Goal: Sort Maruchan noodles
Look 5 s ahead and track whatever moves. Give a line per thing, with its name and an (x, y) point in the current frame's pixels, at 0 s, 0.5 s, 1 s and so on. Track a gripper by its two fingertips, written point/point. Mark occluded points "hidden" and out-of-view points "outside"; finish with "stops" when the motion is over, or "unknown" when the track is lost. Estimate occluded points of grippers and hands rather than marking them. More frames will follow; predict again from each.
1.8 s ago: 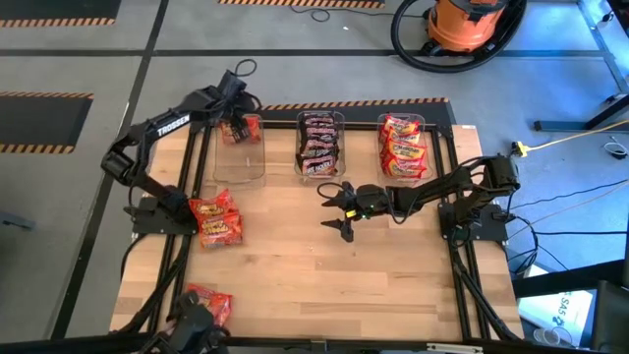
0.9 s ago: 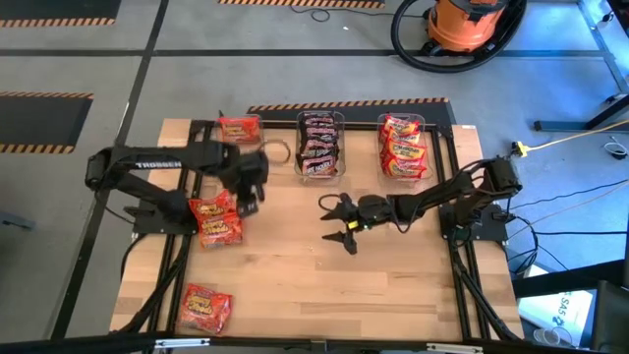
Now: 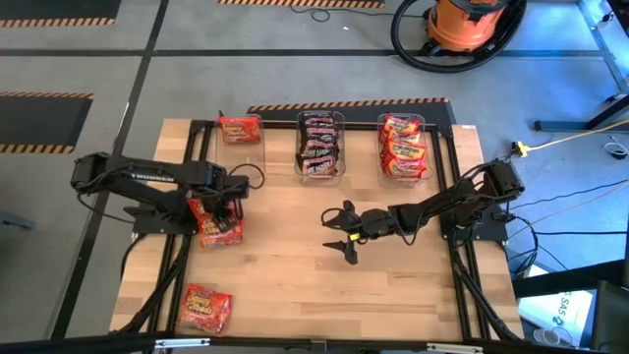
red Maruchan noodle packet: (221, 229) (222, 238) (248, 238) (279, 228) (292, 220) stops
red Maruchan noodle packet: (213, 209) (213, 209) (229, 214) (236, 217) stops
robot's left gripper: (218, 213)/(223, 221) (223, 227)/(226, 232) (243, 233)/(243, 233) (279, 221)/(279, 221) (289, 212)/(289, 212) (292, 213)/(292, 213) (292, 211)/(292, 215) (291, 193)/(292, 209) (288, 208)/(287, 224) (292, 207)/(292, 224) (294, 221)/(294, 231)
robot's right gripper: (322, 244)/(323, 227) (322, 244)/(323, 227) (322, 243)/(323, 225) (321, 236)/(324, 220) (314, 231)/(318, 215) (294, 230)/(299, 216) (296, 228)/(297, 223) (296, 229)/(297, 224) stops

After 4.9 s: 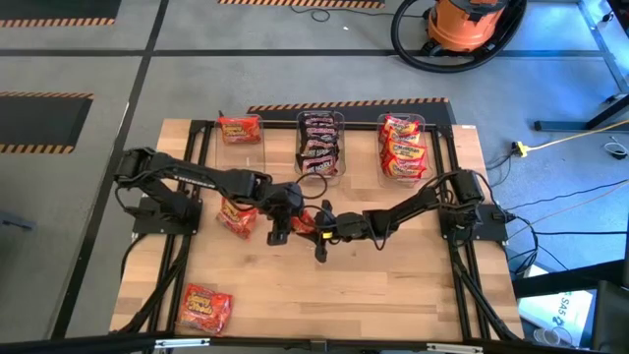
red Maruchan noodle packet: (295, 219) (283, 215) (252, 164) (245, 136) (241, 140) stops
red Maruchan noodle packet: (236, 217) (236, 217) (236, 217) (236, 217) (236, 217) (236, 217) (236, 217) (236, 217) (236, 218) (244, 222) (263, 231)
robot's left gripper: (295, 219)/(294, 231) (281, 215)/(280, 223) (248, 166)/(250, 174) (234, 137)/(237, 145) (237, 138)/(240, 145) (244, 140)/(247, 149) (239, 134)/(243, 145) (245, 134)/(251, 145) (234, 181)/(242, 191) (233, 209)/(242, 217) (264, 223)/(270, 233)
robot's right gripper: (296, 231)/(297, 226) (301, 246)/(302, 230) (309, 267)/(306, 249) (309, 266)/(307, 248) (309, 267)/(307, 248) (309, 270)/(305, 252) (308, 270)/(305, 252) (307, 270)/(304, 252) (306, 270)/(303, 252) (307, 270)/(304, 252) (313, 263)/(311, 245)

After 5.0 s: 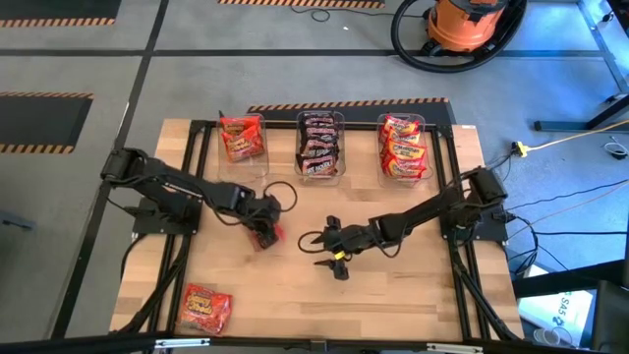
red Maruchan noodle packet: (263, 231) (275, 242) (285, 250) (285, 247) (288, 243) (288, 242) (288, 242) (288, 243) (288, 245) (288, 244) (284, 240)
robot's left gripper: (264, 223)/(270, 233) (301, 239)/(305, 250) (284, 227)/(288, 240) (267, 245)/(271, 257) (292, 258)/(293, 272) (309, 253)/(308, 268) (316, 235)/(317, 252) (306, 223)/(310, 246) (292, 222)/(291, 242) (290, 240)/(287, 256) (288, 242)/(287, 252)
robot's right gripper: (313, 263)/(311, 245) (320, 261)/(318, 243) (313, 263)/(313, 245) (305, 266)/(306, 250) (301, 247)/(306, 232) (310, 245)/(314, 227) (316, 250)/(320, 232) stops

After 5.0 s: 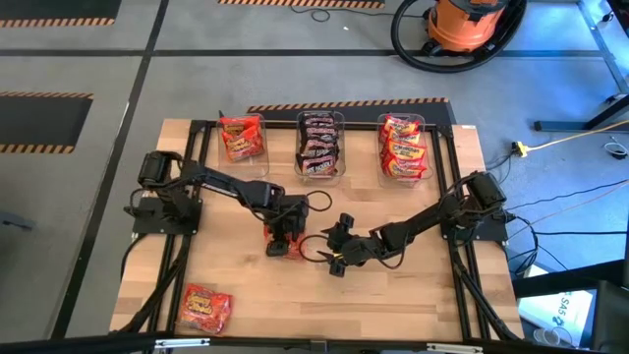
red Maruchan noodle packet: (284, 240) (280, 226) (262, 174) (244, 136) (243, 142) (242, 148) (241, 154) stops
robot's left gripper: (288, 242)/(287, 252) (281, 227)/(281, 239) (262, 179)/(265, 192) (241, 141)/(246, 153) (244, 147)/(248, 158) (246, 150)/(251, 162) (248, 141)/(253, 155) (250, 136)/(257, 150) (266, 195)/(269, 209) (247, 250)/(252, 264) (195, 312)/(205, 325)
robot's right gripper: (317, 250)/(321, 233) (316, 251)/(319, 234) (315, 251)/(318, 234) (314, 251)/(318, 234) (315, 251)/(318, 234) (315, 253)/(318, 235) (314, 253)/(318, 235) (314, 254)/(317, 236) (314, 257)/(317, 239) (314, 269)/(315, 251) (314, 274)/(315, 256)

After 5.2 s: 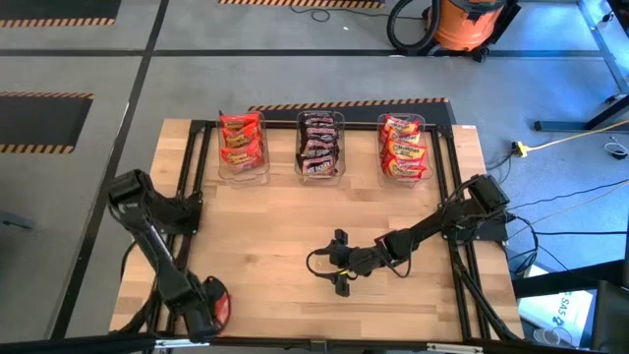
red Maruchan noodle packet: (205, 308) (236, 292) (274, 262) (276, 260) (278, 259) (282, 259) (286, 260) (285, 262) stops
robot's left gripper: (193, 312)/(203, 325) (227, 289)/(231, 305) (266, 258)/(267, 275) (261, 264)/(265, 281) (265, 262)/(269, 278) (272, 263)/(276, 279) (270, 264)/(274, 280) (269, 256)/(273, 274) (276, 251)/(284, 268) (287, 263)/(291, 280) (287, 269)/(289, 278)
robot's right gripper: (314, 274)/(315, 255) (319, 262)/(322, 244) (313, 255)/(317, 239) (301, 248)/(306, 238) (285, 259)/(291, 248) (280, 264)/(286, 253) (283, 263)/(283, 261) (289, 270)/(289, 267) (290, 266)/(290, 263) (288, 271)/(287, 268) (289, 274)/(289, 262)

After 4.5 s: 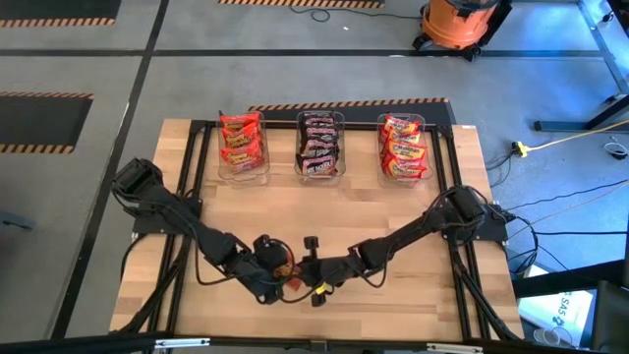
red Maruchan noodle packet: (285, 268) (288, 266) (291, 264) (297, 258) (302, 254) (304, 253) (304, 254) (304, 254) (304, 255) (299, 249) (294, 243)
robot's left gripper: (287, 263)/(291, 280) (287, 269)/(289, 278) (287, 265)/(289, 274) (295, 258)/(297, 266) (302, 249)/(304, 257) (305, 251)/(306, 260) (304, 251)/(305, 266) (299, 238)/(299, 256) (310, 245)/(310, 262) (309, 249)/(309, 265) (308, 251)/(308, 257)
robot's right gripper: (288, 271)/(287, 268) (289, 274)/(289, 262) (326, 275)/(324, 257) (327, 263)/(328, 248) (311, 270)/(313, 245) (304, 268)/(303, 255) (305, 264)/(305, 256) (308, 263)/(308, 256) stops

